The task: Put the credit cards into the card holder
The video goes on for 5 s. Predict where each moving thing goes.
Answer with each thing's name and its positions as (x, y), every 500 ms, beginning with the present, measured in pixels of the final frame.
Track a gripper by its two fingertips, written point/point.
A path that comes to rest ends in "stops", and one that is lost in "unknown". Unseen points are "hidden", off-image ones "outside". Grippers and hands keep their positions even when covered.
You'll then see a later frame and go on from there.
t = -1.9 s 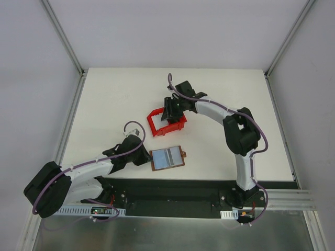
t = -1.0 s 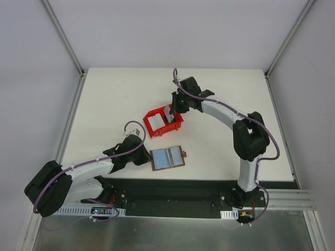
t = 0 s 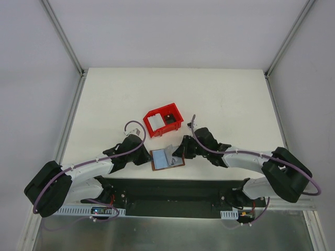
silver credit card: (171, 154) (172, 156) (173, 156) (173, 156) (173, 157) (172, 157) (172, 157) (172, 157) (170, 158) (168, 159) (165, 160)
robot's right gripper: (173, 154)/(173, 154) (172, 155)/(172, 155) (173, 157)/(173, 157) (173, 157)/(173, 157) (172, 157)/(172, 157) (173, 157)/(173, 157) (172, 158)/(172, 158) (172, 159)/(172, 159) (168, 159)/(168, 159) (168, 157)/(172, 158) (164, 159)/(168, 159)

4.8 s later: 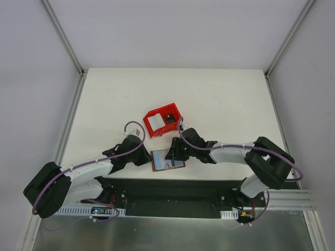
silver credit card: (166, 159) (164, 160) (163, 159) (163, 159) (163, 158) (164, 158) (167, 158) (170, 158) (172, 158) (175, 157) (176, 158)
robot's right gripper: (166, 158)/(170, 158) (162, 161)/(166, 160) (163, 160)/(168, 160) (160, 158)/(168, 155) (158, 161)/(165, 158) (158, 161)/(165, 158) (163, 159)/(169, 157) (166, 156)/(171, 154) (173, 154)/(178, 153) (180, 157)/(185, 155) (177, 153)/(185, 150)

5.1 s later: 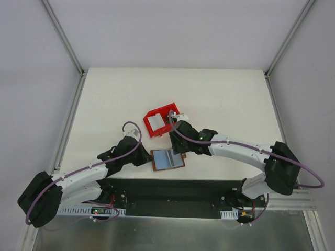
red plastic bin: (163, 120) (163, 120) (163, 121) (169, 122) (173, 123) stops
silver credit card: (158, 121) (158, 121) (158, 121) (163, 122) (168, 123) stops
robot's right gripper: (174, 149)/(183, 146) (160, 125)/(170, 123) (165, 118)/(174, 116) (171, 124)/(180, 122) (178, 125)/(189, 123) (174, 124)/(184, 122) (170, 123)/(180, 123) (166, 127)/(177, 127) (164, 123)/(176, 123) (165, 126)/(175, 126) (166, 124)/(174, 124)

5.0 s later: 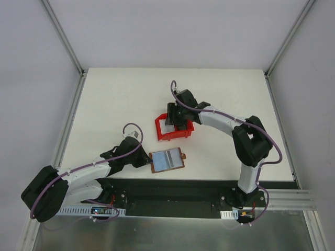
silver credit card: (170, 125) (173, 123) (179, 118) (182, 121) (178, 137) (173, 153) (173, 159) stops
robot's right gripper: (166, 124)/(173, 124) (170, 123)/(172, 123) (177, 120)/(177, 120) (181, 125)/(181, 125) (171, 155)/(171, 155) (171, 153)/(171, 153) (171, 155)/(171, 155) (170, 155)/(170, 155) (169, 155)/(169, 155) stops

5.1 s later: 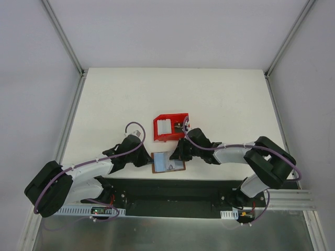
silver credit card: (173, 161) (172, 161) (169, 162) (166, 162) stops
robot's right gripper: (170, 158)/(171, 158) (170, 159)/(174, 159) (165, 161)/(170, 161) (161, 162)/(167, 162) (161, 164)/(169, 163) (160, 165)/(167, 164) (159, 164)/(167, 163) (168, 149)/(176, 148) (175, 141)/(184, 141) (174, 138)/(182, 138) (163, 155)/(171, 154)

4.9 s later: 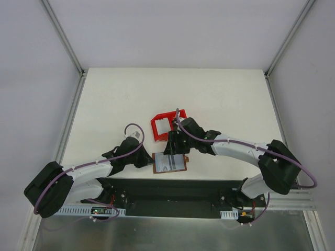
robot's right gripper: (165, 153)/(173, 152) (160, 161)/(168, 161) (160, 160)/(168, 159) (160, 163)/(168, 162) (160, 163)/(168, 161) (159, 159)/(169, 156) (157, 162)/(166, 158) (158, 161)/(162, 160) (159, 161)/(163, 160) stops

